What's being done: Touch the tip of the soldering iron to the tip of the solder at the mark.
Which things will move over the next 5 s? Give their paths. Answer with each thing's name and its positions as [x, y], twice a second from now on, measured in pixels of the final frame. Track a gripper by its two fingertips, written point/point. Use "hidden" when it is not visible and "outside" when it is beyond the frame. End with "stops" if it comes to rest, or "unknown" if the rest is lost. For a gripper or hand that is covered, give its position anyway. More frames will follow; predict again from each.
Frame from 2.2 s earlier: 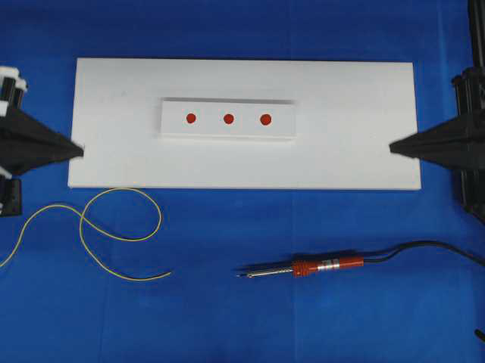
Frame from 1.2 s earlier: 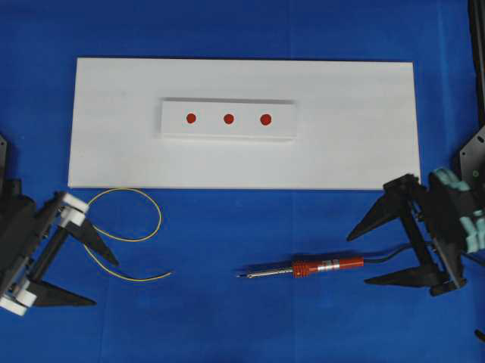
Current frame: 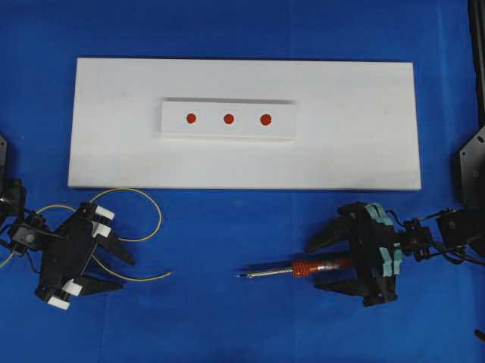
red-handled soldering iron: [309, 268] [314, 271] [317, 254] [316, 206] [315, 158] [318, 113] [320, 109] [320, 109] [318, 111] [307, 113] [280, 119]
yellow solder wire: [94, 234] [95, 236] [96, 232] [96, 217] [97, 202] [95, 184] [95, 180] [92, 183] stops
robot's left gripper: [128, 268]/[114, 293] [124, 279]/[121, 283] [128, 294]/[125, 299] [125, 288]/[123, 293] [162, 194]/[162, 199] [170, 124]/[170, 129] [170, 119]/[170, 123] [160, 126]/[161, 131] [162, 135]/[163, 140] stops
robot's right gripper: [319, 287]/[313, 251] [317, 272]/[316, 266] [330, 284]/[329, 277] [337, 270]/[335, 263] [324, 187]/[324, 180] [321, 120]/[323, 114] [323, 117]/[325, 111] [323, 117]/[325, 111] [322, 119]/[324, 112] [311, 121]/[312, 115] [278, 127]/[279, 120]

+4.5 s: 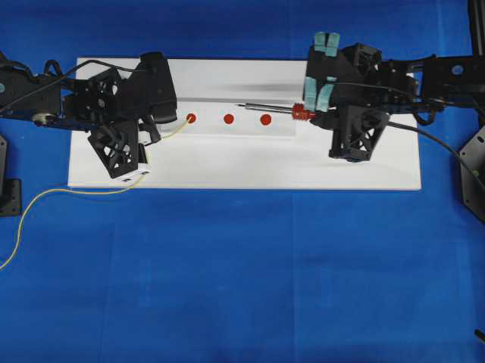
red-handled soldering iron: [308, 113] [282, 119] [266, 120] [261, 118] [258, 116] [258, 116] [258, 116] [258, 116] [258, 116] [262, 116] [284, 115]
yellow solder wire: [92, 186] [92, 186] [92, 186] [92, 186] [92, 186] [92, 186] [91, 186] [89, 184] [87, 183] [85, 181] [83, 181]
robot's left gripper: [162, 137]/[163, 141] [162, 137]/[163, 141] [162, 137]/[163, 141] [162, 137]/[162, 141] [161, 137]/[162, 141] [162, 137]/[162, 141] [161, 137]/[162, 142] [161, 137]/[162, 141] [161, 137]/[162, 141] [135, 131]/[135, 135] [130, 130]/[130, 134]
robot's right gripper: [312, 121]/[313, 115] [281, 126]/[282, 120] [262, 125]/[263, 119] [264, 124]/[265, 118] [263, 122]/[264, 116] [263, 122]/[264, 116] [263, 122]/[264, 116] [263, 122]/[264, 116] [263, 122]/[264, 116] [263, 122]/[264, 116] [274, 118]/[275, 112]

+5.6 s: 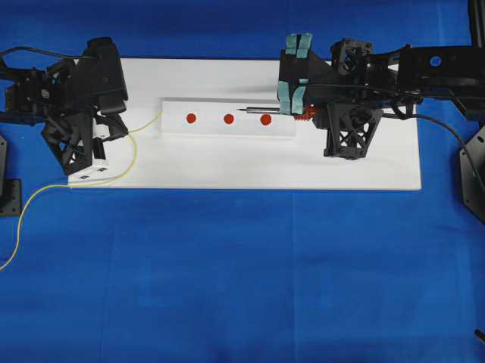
red-handled soldering iron: [308, 113] [310, 113] [311, 115] [311, 117] [303, 120] [298, 122] stops
yellow solder wire: [81, 180] [97, 182] [105, 182] stops
robot's left gripper: [129, 131]/[130, 135] [176, 136]/[177, 141] [205, 139]/[206, 144] [205, 137]/[205, 141] [204, 136]/[205, 140] [204, 137]/[205, 141] [204, 137]/[205, 142] [204, 138]/[205, 142] [204, 138]/[205, 142] [204, 138]/[205, 142] [194, 137]/[195, 141]
robot's right gripper: [315, 120]/[316, 113] [315, 119]/[316, 113] [317, 122]/[318, 115] [316, 123]/[317, 117] [309, 127]/[310, 121] [303, 129]/[304, 123] stops

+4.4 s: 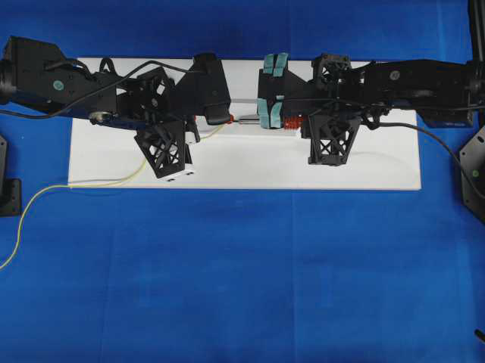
red-handled soldering iron: [297, 122] [297, 122] [300, 119] [303, 116] [322, 115] [344, 114] [345, 115] [342, 117] [339, 119] [336, 122] [334, 122]
yellow solder wire: [106, 181] [105, 181] [100, 182] [95, 182] [97, 182] [100, 181] [120, 168] [124, 168] stops
robot's left gripper: [204, 138]/[205, 142] [199, 138]/[200, 143] [169, 133]/[170, 138] [170, 132]/[171, 137] [171, 133]/[171, 137] [187, 131]/[188, 135] [233, 132]/[234, 137] [243, 138]/[244, 142] stops
robot's right gripper: [303, 129]/[304, 123] [303, 129]/[304, 123] [303, 129]/[304, 122] [304, 124]/[305, 118] [344, 121]/[346, 115] [349, 122]/[351, 115] [350, 121]/[351, 115] [349, 122]/[351, 115] [349, 123]/[350, 117] [340, 129]/[341, 123] [340, 129]/[341, 123]

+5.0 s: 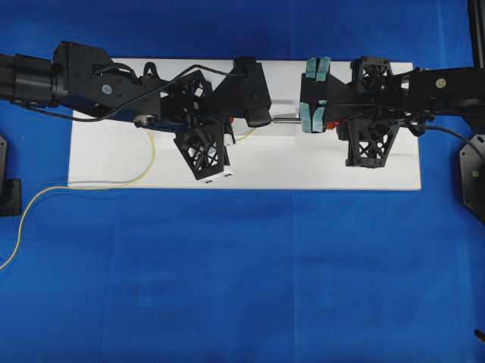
red-handled soldering iron: [334, 122] [334, 122] [334, 122] [334, 122] [334, 122] [334, 122] [338, 119] [344, 115] [350, 112] [347, 144] [336, 191]
yellow solder wire: [125, 169] [125, 169] [125, 169] [125, 169] [125, 170] [125, 170] [119, 173] [109, 178] [100, 183] [99, 203] [100, 222]
robot's left gripper: [240, 140]/[241, 144] [240, 140]/[241, 144] [240, 140]/[241, 144] [240, 140]/[241, 144] [240, 141]/[241, 146] [240, 142]/[241, 146] [226, 133]/[227, 138] [194, 130]/[195, 134] [181, 129]/[182, 134] [177, 144]/[177, 149] [152, 267]/[150, 272]
robot's right gripper: [340, 129]/[341, 123] [339, 129]/[341, 123] [340, 129]/[341, 123] [340, 129]/[341, 123] [340, 129]/[341, 123] [339, 129]/[340, 123] [340, 129]/[341, 123] [339, 129]/[340, 123] [358, 119]/[359, 112] [354, 127]/[356, 121] [340, 235]/[339, 228]

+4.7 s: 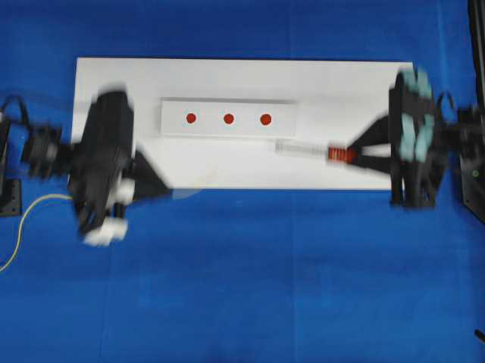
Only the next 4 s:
red-handled soldering iron: [346, 155] [330, 212] [313, 269] [310, 279] stops
yellow solder wire: [99, 210] [100, 228] [101, 246] [101, 247] [99, 240] stops
robot's left gripper: [172, 194]/[172, 199] [148, 288]/[146, 293] [153, 300]/[151, 305] [156, 295]/[150, 310] [156, 272]/[138, 320] [148, 194]/[135, 245] [114, 135]/[107, 186] [82, 135]/[76, 184] [76, 136]/[70, 184]
robot's right gripper: [348, 167]/[349, 160] [332, 260]/[330, 253] [316, 284]/[315, 277] [316, 290]/[313, 272] [319, 292]/[312, 245] [329, 201]/[326, 149] [355, 164]/[357, 113] [377, 176]/[378, 130] [379, 179]/[380, 133]

